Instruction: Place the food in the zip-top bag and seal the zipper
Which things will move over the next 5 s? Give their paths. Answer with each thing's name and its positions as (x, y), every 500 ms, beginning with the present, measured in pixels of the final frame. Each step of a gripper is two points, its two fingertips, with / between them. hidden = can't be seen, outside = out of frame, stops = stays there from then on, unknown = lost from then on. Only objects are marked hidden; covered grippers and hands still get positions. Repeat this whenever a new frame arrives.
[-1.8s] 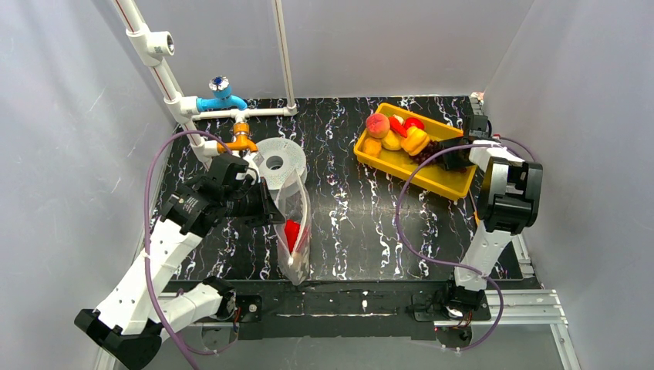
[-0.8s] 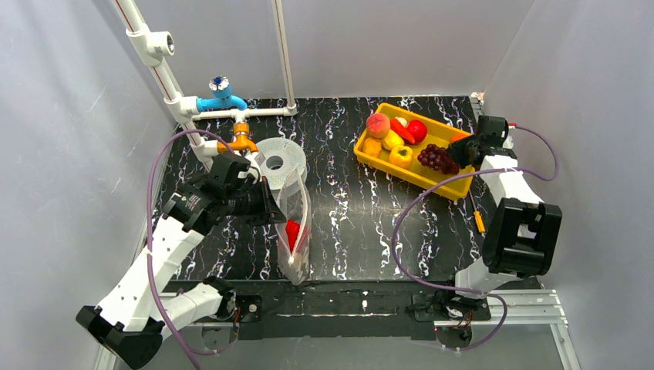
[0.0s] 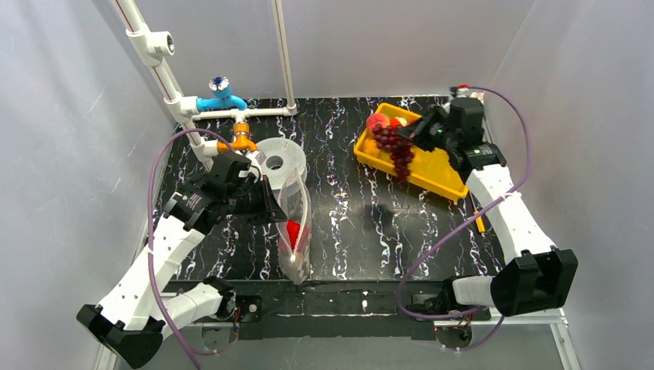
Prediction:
dark red grape bunch: (395, 149) (328, 169) (300, 173) (292, 176) (288, 184) (290, 194) (302, 203) (301, 218) (301, 245) stops
robot's right gripper: (399, 131)/(399, 131) (324, 147)/(324, 147) (295, 150)/(295, 150) (288, 151)/(288, 151) (281, 155)/(281, 155) (285, 175)/(285, 175) (299, 184)/(299, 184) (297, 199)/(299, 198) (290, 196)/(297, 193) (303, 183)/(316, 177) (369, 148)/(393, 152)

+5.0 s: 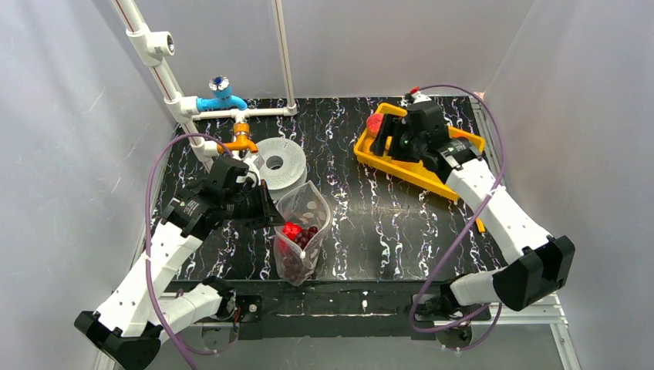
orange carrot with green top: hidden (401, 129) (401, 129) (401, 129) (407, 127) (411, 126) (344, 143) (328, 188) (313, 203) (301, 201) (297, 204)
red pepper: (289, 236) (288, 236) (288, 236) (288, 236) (289, 236) (289, 236) (289, 236) (289, 236) (288, 237) (281, 240) (274, 243)
robot's right gripper: (370, 148)/(394, 152) (401, 136)/(419, 148) (397, 129)/(412, 141) (396, 131)/(406, 140) (407, 135)/(409, 137) (409, 139)/(413, 142) (360, 165)/(363, 165) (347, 207)/(350, 205) (340, 223)/(343, 221) (316, 212)/(322, 209) (316, 214)/(325, 210)

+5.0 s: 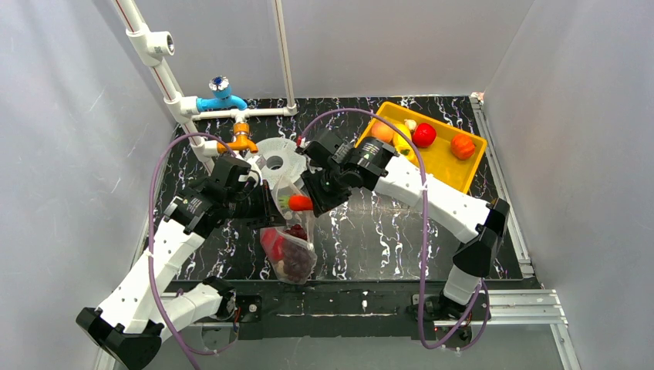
dark red grape bunch: (295, 252) (293, 255) (289, 255) (286, 255) (286, 256) (286, 256) (286, 256) (288, 255) (304, 246) (312, 243) (314, 231)
orange carrot with green top: (297, 203) (299, 220) (298, 234) (299, 241) (299, 244) (299, 244) (299, 244) (297, 242) (300, 239) (297, 240) (303, 230)
clear zip-top bag: (289, 235) (293, 236) (294, 237) (294, 238) (294, 239) (294, 239) (295, 238) (294, 236) (301, 232) (301, 233) (305, 228)
red pepper: (274, 243) (277, 239) (280, 235) (278, 238) (277, 240) (277, 240) (277, 240) (278, 239) (292, 227) (296, 227) (298, 227)
robot's right gripper: (316, 215)/(325, 210) (291, 216)/(303, 209) (298, 213)/(310, 206) (317, 192)/(332, 187) (329, 233)/(350, 227) (321, 209)/(331, 205) (318, 205)/(321, 203) (317, 205)/(317, 205) (307, 188)/(307, 188) (305, 189)/(305, 189) (309, 190)/(315, 190)

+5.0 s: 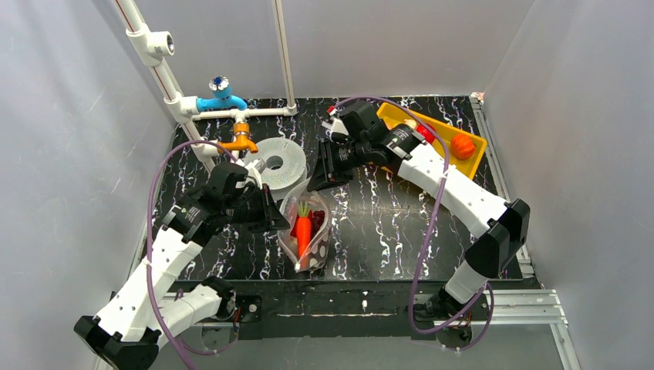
yellow bell pepper: hidden hidden (403, 155) (403, 155) (403, 155) (403, 155) (404, 150) (385, 158) (346, 176) (316, 196) (306, 206)
robot's right gripper: (307, 189)/(313, 190) (324, 182)/(340, 180) (367, 145)/(393, 149) (390, 150)/(418, 152) (391, 152)/(419, 154) (392, 160)/(414, 161) (396, 147)/(419, 149) (375, 162)/(395, 167) (350, 179)/(365, 173) (320, 210)/(333, 195) (306, 219)/(322, 203)

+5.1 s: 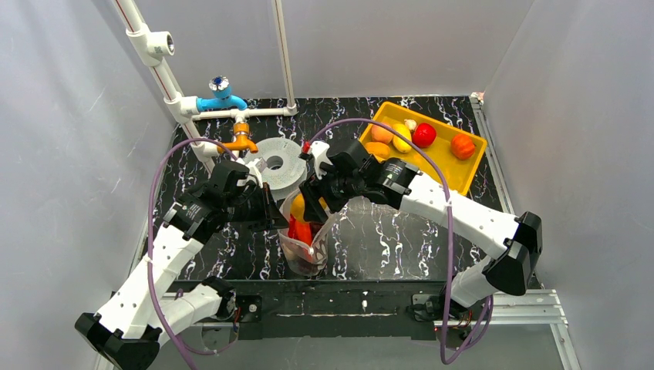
yellow bell pepper: (305, 207) (311, 213) (315, 217) stops
robot's right gripper: (305, 218)/(321, 201) (307, 217)/(324, 200) (304, 218)/(324, 198) (320, 188)/(347, 170) (371, 145)/(399, 150) (391, 143)/(414, 156) (397, 142)/(416, 155) (394, 142)/(410, 154) (395, 143)/(405, 150) (394, 139)/(405, 147) (399, 144)/(400, 145)

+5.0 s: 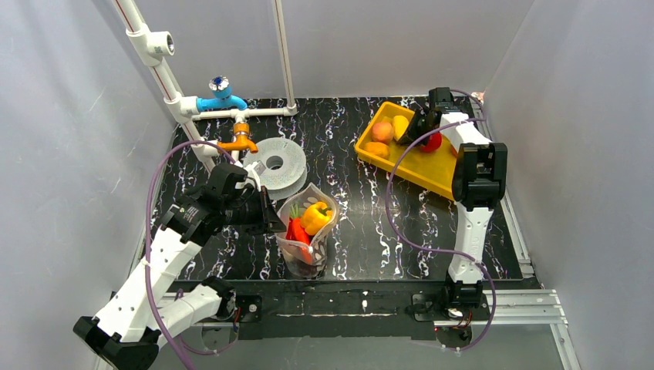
elongated yellow fruit: (401, 129) (401, 129) (402, 130) (401, 129) (403, 126) (407, 123) (376, 150) (346, 181) (325, 207) (316, 207) (310, 207)
peach: (382, 133) (382, 133) (382, 133) (381, 133) (383, 134) (388, 137) hidden hidden (393, 142) stops
robot's right gripper: (399, 142)/(401, 143) (401, 142)/(404, 145) (400, 118)/(413, 125) (393, 130)/(409, 138) (393, 131)/(407, 138) (403, 122)/(417, 129) (386, 149)/(400, 156) (349, 183)/(361, 182) (328, 224)/(338, 215) (320, 220)/(334, 212) (309, 219)/(324, 212)

